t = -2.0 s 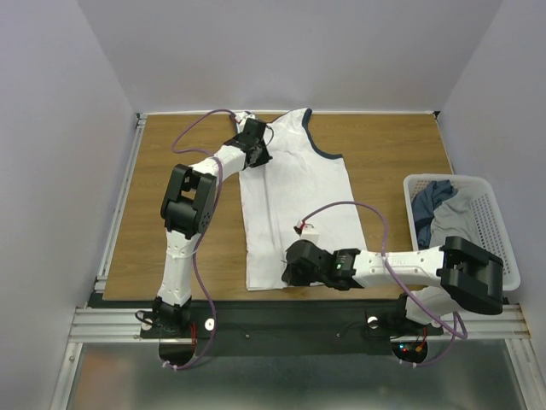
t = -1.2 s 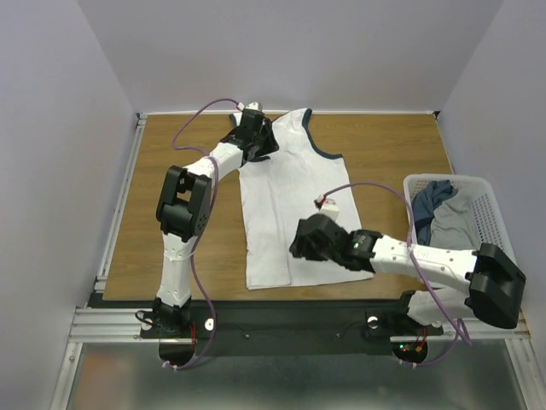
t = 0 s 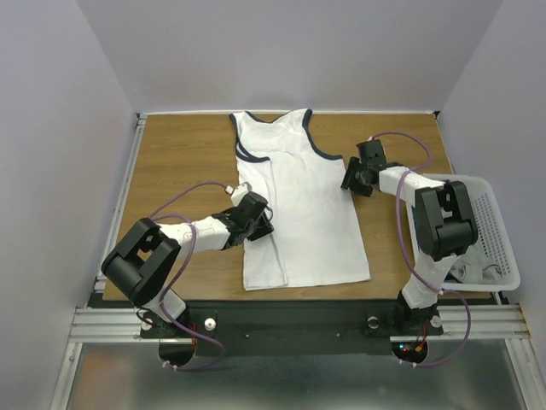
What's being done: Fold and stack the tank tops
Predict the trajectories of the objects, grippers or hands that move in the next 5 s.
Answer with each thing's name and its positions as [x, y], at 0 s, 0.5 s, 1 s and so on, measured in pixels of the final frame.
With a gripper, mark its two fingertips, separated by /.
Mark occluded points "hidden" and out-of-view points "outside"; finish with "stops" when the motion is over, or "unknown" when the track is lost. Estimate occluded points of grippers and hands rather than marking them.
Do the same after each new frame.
white tank top with navy trim: [298, 205] [295, 205] [295, 205] [292, 206] [276, 214] [279, 214] [279, 214] [279, 214] [279, 214] [284, 212] [284, 212]
robot's left gripper: [264, 231]/[272, 227] [234, 223]/[243, 219] [237, 186]/[246, 182] [241, 174]/[250, 171] [230, 176]/[238, 173] [231, 178]/[241, 174] [249, 161]/[261, 158] [301, 226]/[313, 227] [319, 255]/[331, 258] [339, 269]/[351, 274] [344, 281]/[357, 287]
robot's right gripper: [343, 187]/[355, 192] [328, 213]/[341, 217] [283, 230]/[297, 230] [257, 262]/[272, 258] [233, 277]/[250, 271] [244, 276]/[269, 268] [330, 178]/[348, 184] [331, 179]/[345, 182] [335, 179]/[338, 180] [339, 172]/[340, 172] [340, 172]/[340, 172]

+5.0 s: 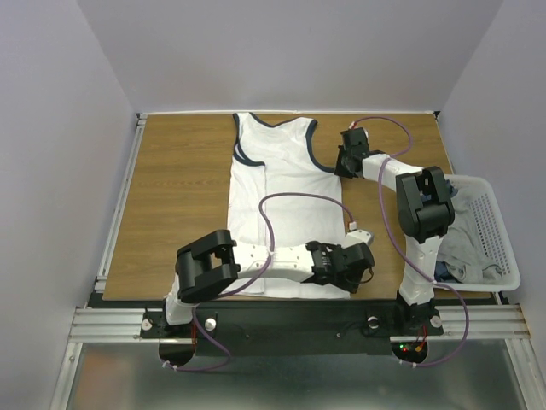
white tank top with navy trim: [284, 212] [284, 212] [284, 212] [283, 210] [278, 208] [272, 208] [278, 208] [289, 208] stops
robot's left gripper: [343, 280]/[356, 286] [343, 289]/[354, 295] [349, 291]/[349, 291] [342, 280]/[342, 280] [314, 276]/[314, 276] [295, 280]/[295, 280] [321, 272]/[321, 272] [354, 289]/[354, 289] [357, 288]/[357, 288] [354, 284]/[354, 284] [355, 283]/[355, 283]
robot's right gripper: [340, 172]/[340, 172] [339, 172]/[340, 173] [339, 172]/[340, 173] [336, 164]/[336, 164] [323, 155]/[324, 155] [296, 155]/[296, 155] [323, 156]/[323, 156] [346, 165]/[348, 165] [345, 163]/[355, 166] [348, 170]/[355, 172] [351, 170]/[351, 170]

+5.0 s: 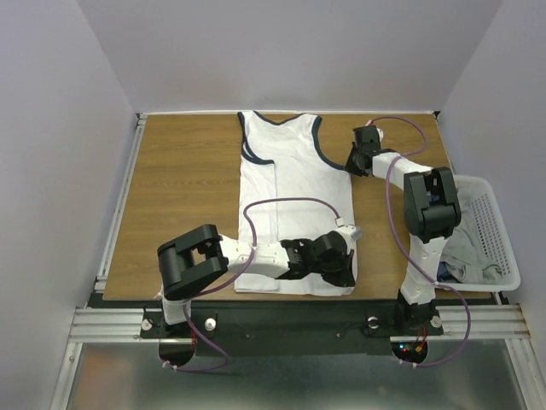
white tank top with navy trim: [292, 208] [291, 207] [290, 206] [289, 206] [289, 206] [289, 206] [289, 206] [289, 206] [287, 205] [284, 205] [281, 205]
robot's left gripper: [354, 283]/[354, 283] [342, 278]/[342, 278] [330, 279]/[330, 279] [331, 279]/[331, 279] [331, 278]/[331, 278] [331, 279]/[331, 279] [331, 279]/[331, 279] [331, 278]/[331, 278] [324, 279]/[324, 279] [310, 277]/[310, 277] [298, 281]/[298, 281]
robot's right gripper: [351, 170]/[351, 170] [351, 161]/[351, 161] [343, 156]/[345, 157] [344, 169]/[347, 170] [345, 167]/[349, 169] [349, 165]/[355, 167] [347, 167]/[353, 169] [350, 167]/[351, 167] [347, 160]/[348, 161] [323, 148]/[324, 148] [304, 152]/[305, 153]

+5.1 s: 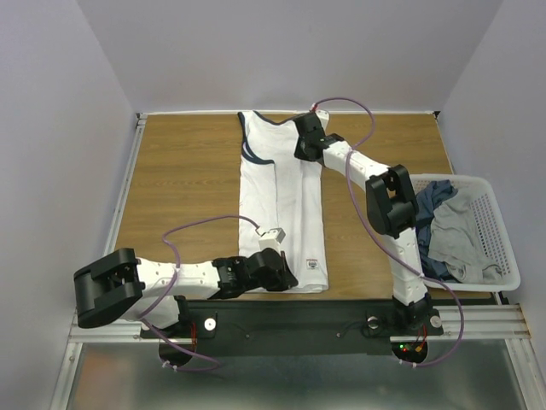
robot's left gripper: [296, 282]/[296, 282] [292, 284]/[292, 284] [289, 287]/[289, 287] [286, 287]/[286, 287] [271, 277]/[283, 275] [239, 259]/[255, 248] [233, 275]/[249, 265] [230, 284]/[247, 275] [237, 287]/[247, 282] [243, 287]/[245, 286] [243, 286]/[246, 285]
robot's right gripper: [301, 152]/[302, 153] [287, 156]/[288, 156] [282, 157]/[283, 157] [277, 157]/[278, 157] [269, 157]/[284, 158] [297, 174]/[315, 177] [318, 252]/[335, 254] [316, 278]/[333, 280] [306, 285]/[321, 286] [305, 291]/[317, 293] [316, 289]/[316, 289]

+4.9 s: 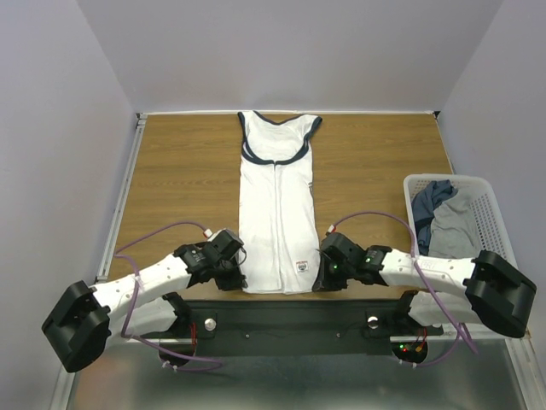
white tank top with navy trim: [278, 204] [278, 214] [276, 198] [277, 188] [276, 183] [276, 177] stops
robot's left gripper: [243, 286]/[246, 285] [252, 300]/[255, 299] [252, 261]/[255, 260] [251, 222]/[253, 221] [248, 200]/[250, 199] [248, 178]/[250, 176] [248, 175]/[250, 174] [237, 168]/[251, 159] [231, 216]/[247, 205] [234, 227]/[247, 217] [245, 225]/[247, 224]
robot's right gripper: [315, 289]/[316, 289] [318, 299]/[319, 299] [312, 263]/[312, 263] [308, 223]/[309, 223] [300, 194]/[300, 194] [298, 181]/[298, 181] [300, 175]/[301, 175] [289, 171]/[308, 172] [309, 202]/[327, 204] [307, 216]/[323, 218] [312, 220]/[315, 220]

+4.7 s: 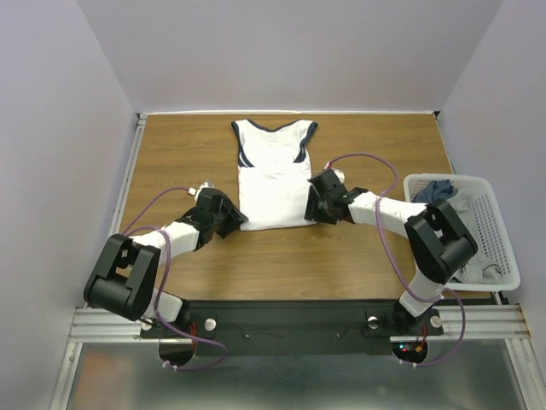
white tank top with navy trim: [276, 176] [279, 180] [286, 205] [293, 225] [293, 225] [293, 225] [293, 225] [293, 225] [293, 225] stops
robot's left gripper: [237, 226]/[247, 218] [250, 227]/[250, 227] [248, 255]/[248, 255] [234, 262]/[249, 255] [272, 199]/[283, 196] [316, 170]/[325, 169] [337, 172]/[345, 172] [338, 175]/[345, 175] [339, 175]/[347, 175] [327, 168]/[337, 167] [325, 164]/[334, 163]
robot's right gripper: [306, 216]/[320, 219] [316, 223]/[316, 223] [319, 267]/[319, 267] [309, 276]/[329, 277] [347, 190]/[360, 197] [351, 175]/[361, 181] [355, 175]/[358, 176] [354, 166]/[354, 166] [349, 161]/[349, 161] [349, 161]/[349, 161] [344, 157]/[344, 157]

